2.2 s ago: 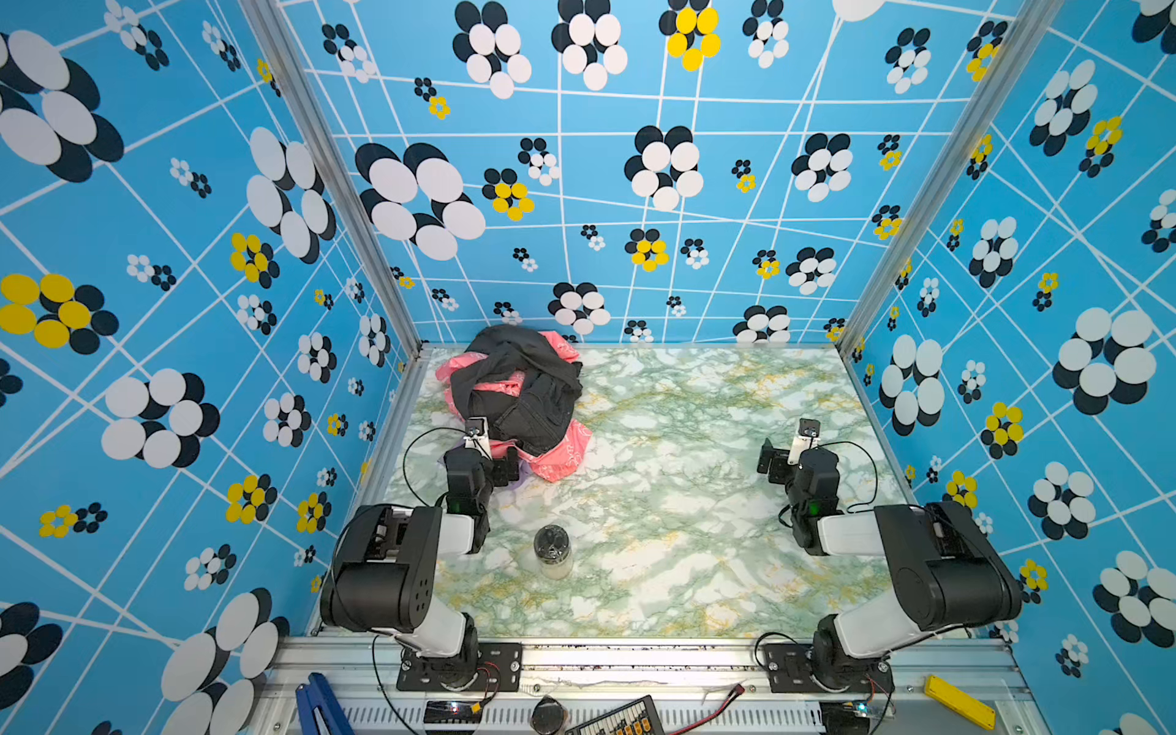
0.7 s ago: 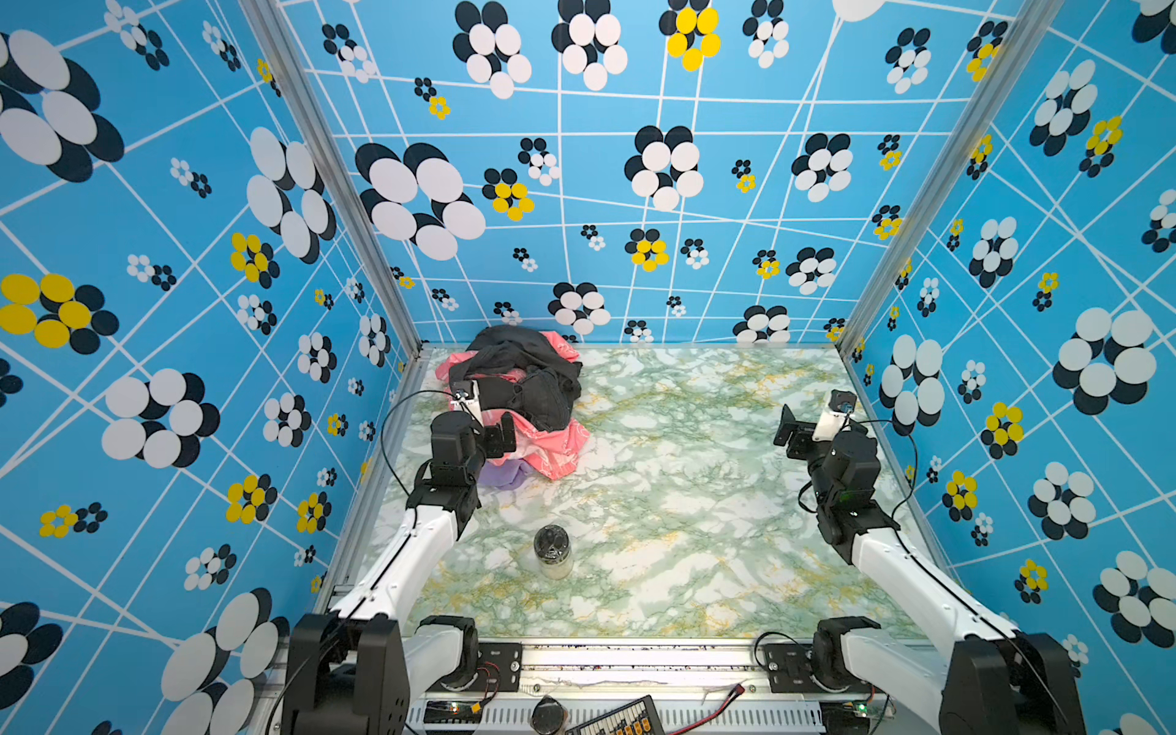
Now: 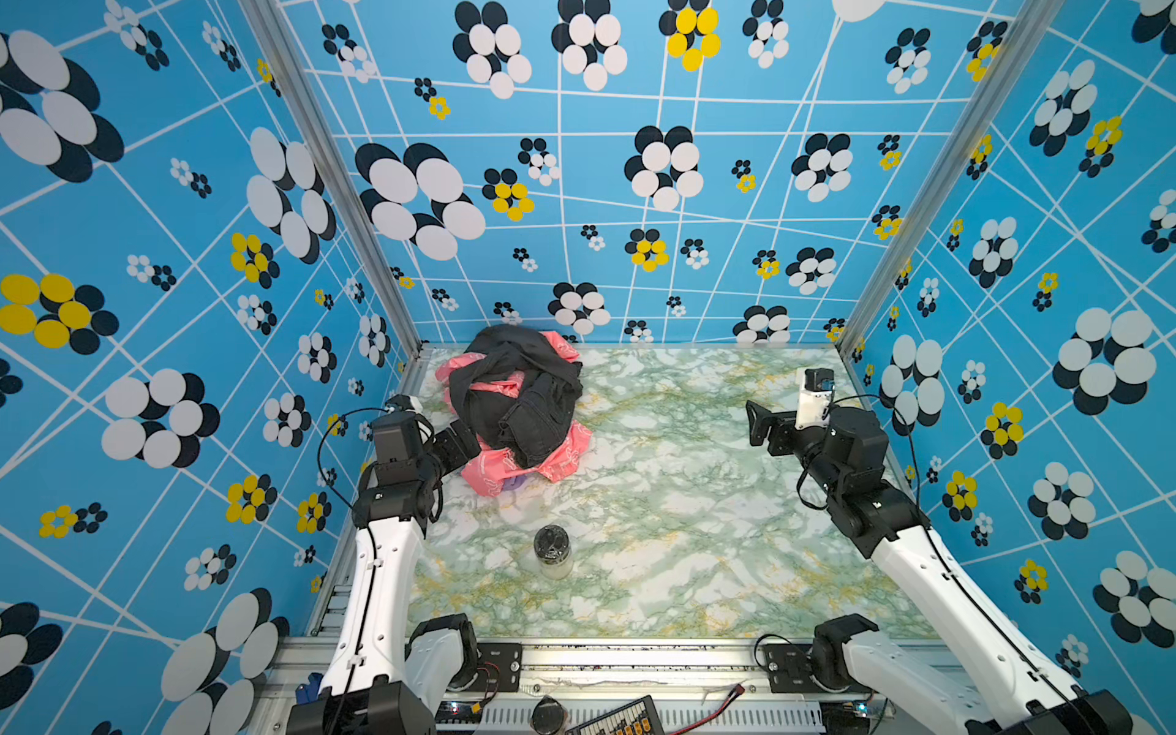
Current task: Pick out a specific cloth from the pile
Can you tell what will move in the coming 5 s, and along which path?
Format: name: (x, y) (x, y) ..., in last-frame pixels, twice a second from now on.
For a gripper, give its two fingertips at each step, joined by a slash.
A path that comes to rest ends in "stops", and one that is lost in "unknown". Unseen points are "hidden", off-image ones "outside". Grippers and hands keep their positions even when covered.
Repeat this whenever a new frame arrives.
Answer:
purple cloth: (494, 465) (494, 465) (494, 465) (494, 465) (494, 465) (494, 465) (484, 456) (463, 430) (456, 395) (448, 382) (467, 382)
robot's left gripper: (431, 450)/(467, 429) (420, 466)/(444, 439) (425, 476)/(444, 448) (434, 487)/(446, 464) (443, 477)/(451, 459) (457, 474)/(460, 465) (455, 438)/(455, 437) (437, 377)/(437, 376) (429, 325)/(429, 324) (425, 245)/(426, 245) (523, 235)/(523, 235)
robot's right gripper: (749, 403)/(797, 397) (718, 418)/(763, 408) (708, 423)/(752, 411) (702, 427)/(745, 414) (701, 427)/(744, 414) (701, 426)/(744, 413) (704, 428)/(747, 415) (713, 428)/(758, 416) (716, 430)/(763, 419) stops

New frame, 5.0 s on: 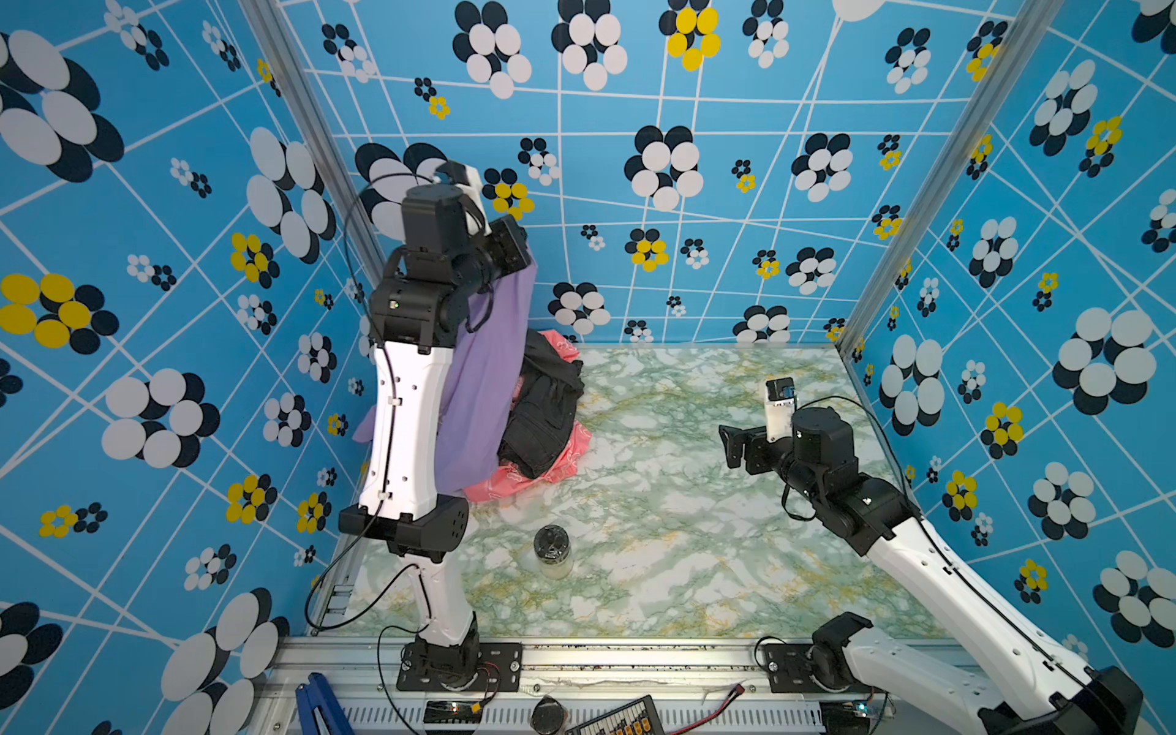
purple cloth: (467, 382) (494, 425) (514, 435) (518, 435) (523, 418) (528, 396) (557, 383) (674, 415) (711, 447) stops
robot's left gripper: (523, 235)/(523, 235) (598, 378)/(626, 378) (478, 357)/(526, 346) (452, 422)/(481, 402) (469, 418)/(469, 418) (479, 329)/(479, 329) (595, 265)/(595, 265) (738, 330)/(741, 331) (678, 332)/(724, 348) (566, 366)/(613, 375) (525, 397)/(571, 400)
robot's right gripper: (721, 428)/(769, 418) (725, 427)/(773, 418) (720, 429)/(767, 421) (716, 431)/(761, 423) (716, 430)/(761, 423) (716, 429)/(762, 422) (713, 409)/(758, 403) (746, 397)/(797, 397) (748, 412)/(800, 412) (707, 441)/(753, 434) (683, 467)/(725, 456)

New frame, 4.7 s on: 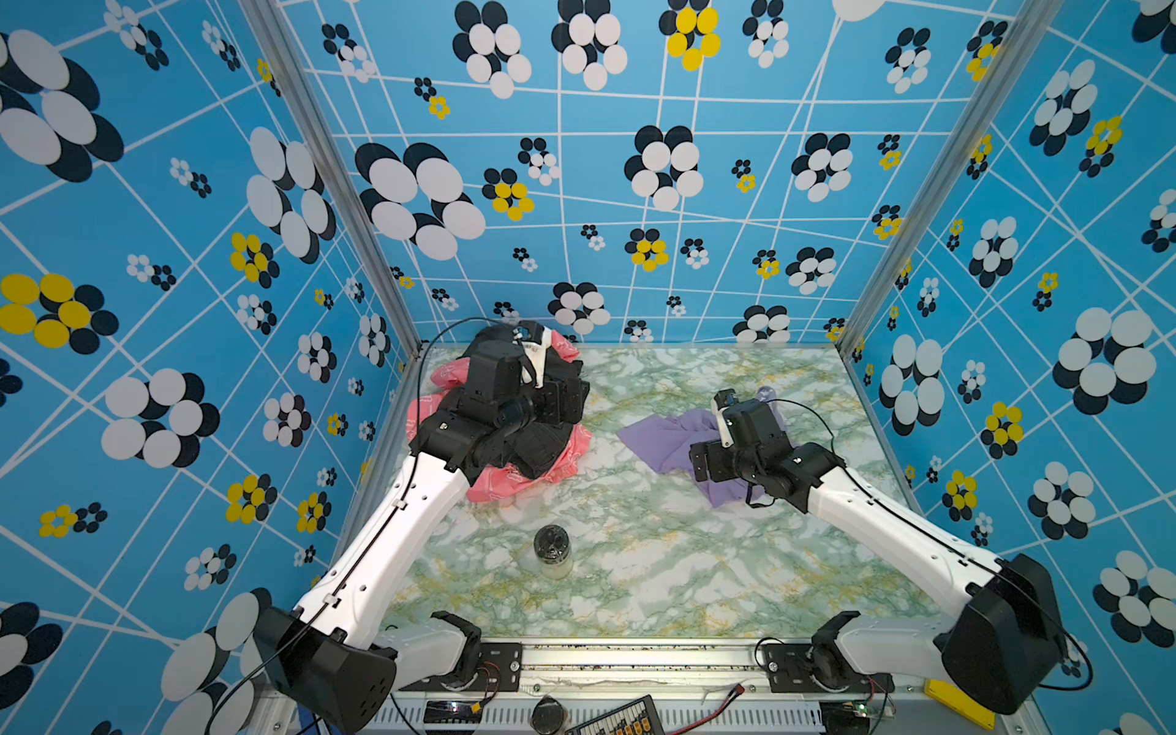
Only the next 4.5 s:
purple cloth: (711, 447) (711, 447) (719, 448) (736, 442) (757, 428) stops
robot's left gripper: (537, 382)/(584, 388) (526, 397)/(572, 398) (517, 398)/(563, 399) (499, 410)/(545, 408) (469, 424)/(515, 416) (440, 440)/(484, 428) (436, 452)/(481, 443) (437, 447)/(482, 441) (450, 444)/(494, 440) (466, 443)/(509, 443)
robot's right gripper: (691, 454)/(735, 444) (678, 468)/(720, 459) (692, 458)/(723, 453) (743, 451)/(746, 450) (753, 433)/(764, 434) (752, 402)/(795, 407) (765, 437)/(812, 441) stops

